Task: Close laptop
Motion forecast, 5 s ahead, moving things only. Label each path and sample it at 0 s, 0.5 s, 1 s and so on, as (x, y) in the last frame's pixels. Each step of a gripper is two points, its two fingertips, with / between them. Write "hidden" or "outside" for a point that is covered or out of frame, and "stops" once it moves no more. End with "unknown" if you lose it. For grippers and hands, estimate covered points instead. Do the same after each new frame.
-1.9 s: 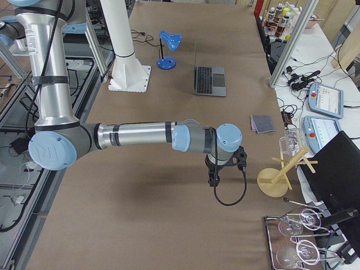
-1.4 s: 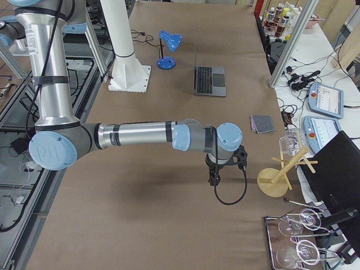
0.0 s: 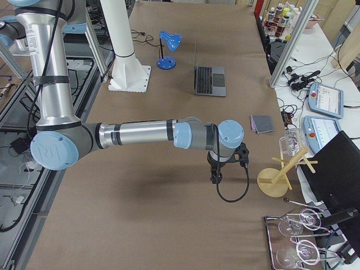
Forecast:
right gripper: (214, 183)/(218, 183) (215, 181)/(218, 181) (215, 166)/(218, 166) (213, 141)/(216, 141) (212, 116)/(215, 116) (202, 104)/(206, 105) (193, 93)/(196, 94) (184, 83)/(187, 83) (188, 74)/(190, 75) (192, 72)/(195, 72) (197, 70)/(200, 71)
left gripper: outside outside outside outside (209, 29)/(211, 29) (201, 36)/(203, 36) (193, 43)/(195, 43) (185, 49)/(187, 49) (186, 52)/(188, 52) (188, 53)/(191, 53) (192, 54)/(194, 54)

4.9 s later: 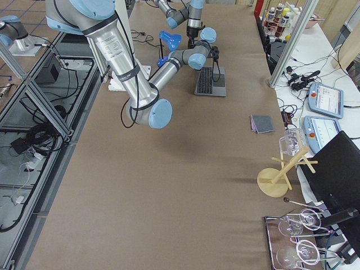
right gripper: (196, 70)/(199, 71) (203, 71)/(206, 71) (210, 71)/(213, 72) (216, 73)/(219, 73) (218, 77)/(222, 78) (220, 81)/(224, 82) (220, 83)/(223, 83) (222, 81)/(225, 81) (224, 78)/(228, 79) (227, 82)/(230, 81) (229, 98)/(232, 98)
left gripper: (190, 54)/(192, 54) (198, 56)/(200, 56) (206, 57)/(208, 57) (213, 59)/(215, 59) (215, 62)/(217, 62) (217, 65)/(219, 65) (217, 65)/(219, 65) (218, 61)/(220, 61) (220, 58)/(222, 58) (222, 50)/(224, 50) (226, 38)/(228, 38)

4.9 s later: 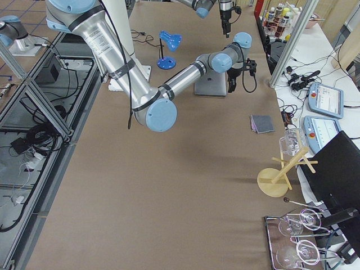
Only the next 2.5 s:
right gripper: (229, 92)/(232, 92) (226, 124)/(230, 124) (223, 156)/(227, 156) (220, 170)/(224, 170) (216, 176)/(220, 176) (214, 180)/(218, 180)

